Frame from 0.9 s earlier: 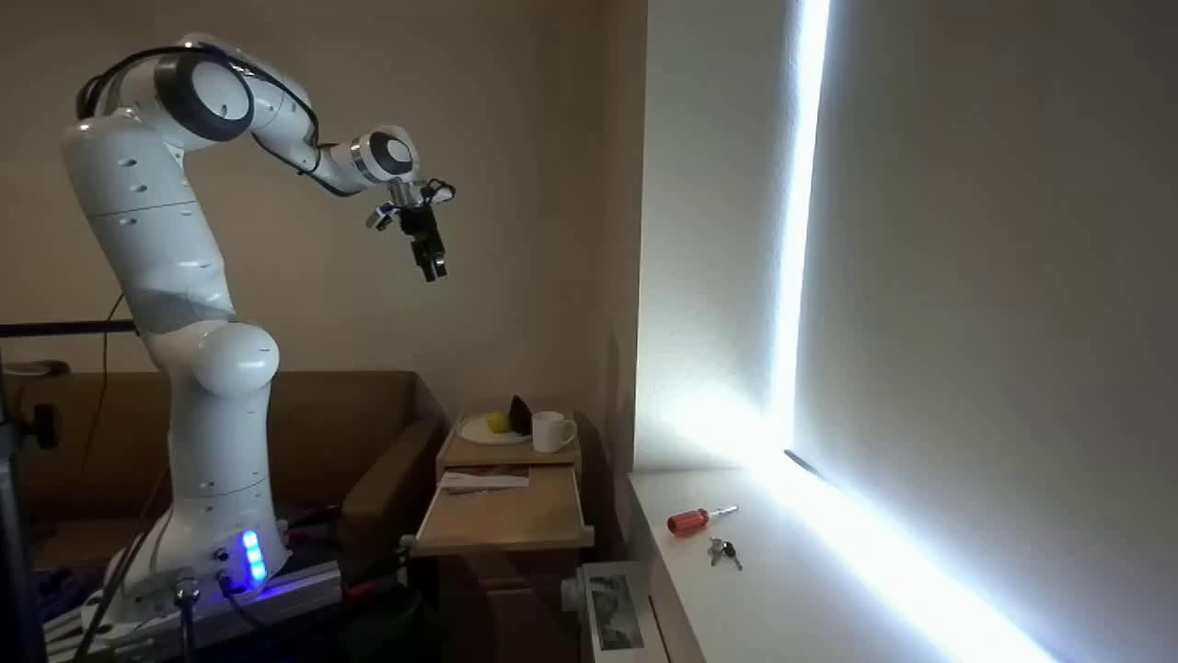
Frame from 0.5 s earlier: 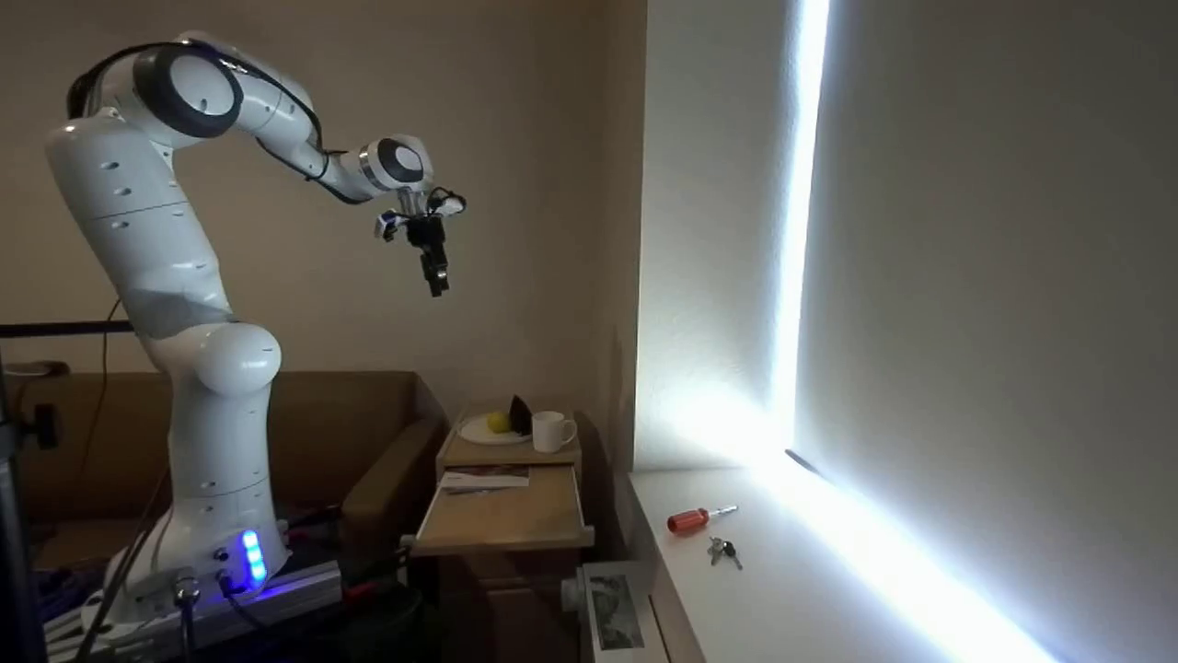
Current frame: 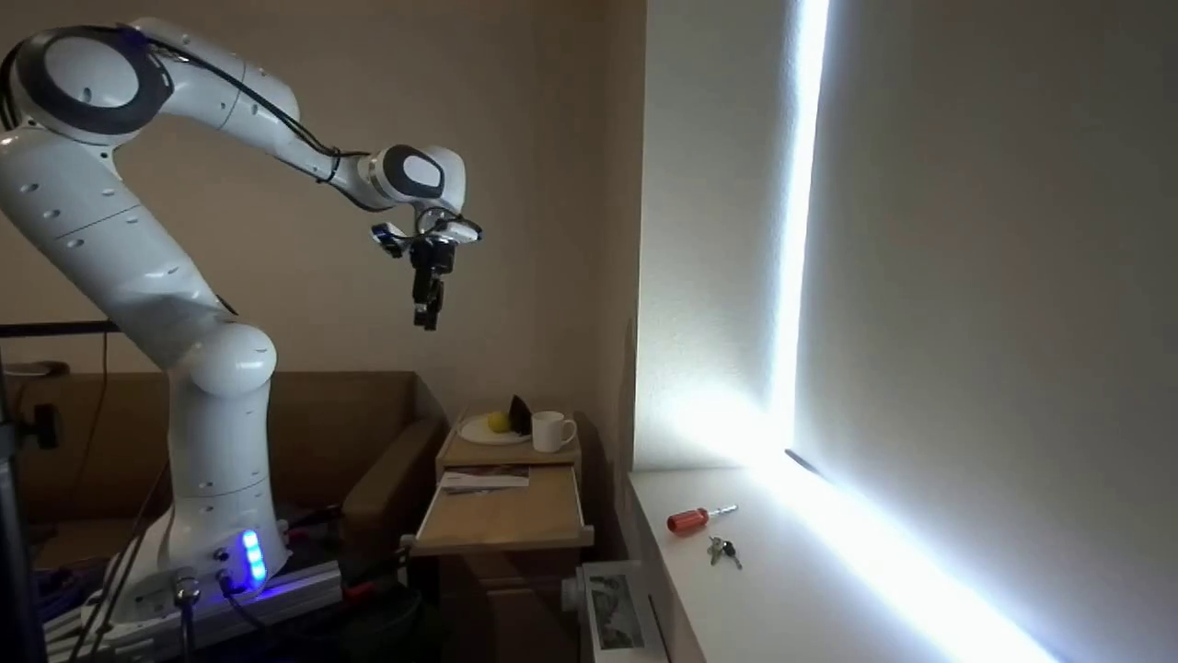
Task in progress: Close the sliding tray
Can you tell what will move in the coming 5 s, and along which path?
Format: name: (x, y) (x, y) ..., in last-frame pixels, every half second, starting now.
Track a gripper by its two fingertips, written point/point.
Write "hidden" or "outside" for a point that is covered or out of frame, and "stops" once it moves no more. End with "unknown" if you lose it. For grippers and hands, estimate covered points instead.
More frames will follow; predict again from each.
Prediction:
wooden sliding tray: (501, 510) (501, 510) (501, 510) (501, 510) (501, 510) (501, 510) (501, 510) (501, 510) (503, 497) (506, 483) (508, 471)
black robot gripper: (431, 331)/(420, 324) (444, 321)/(428, 317) (480, 409)/(450, 403) (502, 471)/(465, 463) (510, 501)/(471, 494) (518, 526)/(477, 519) (527, 540)/(485, 534) (535, 553)/(493, 550) (515, 534)/(478, 532) (492, 511)/(462, 511) (473, 492)/(447, 494)

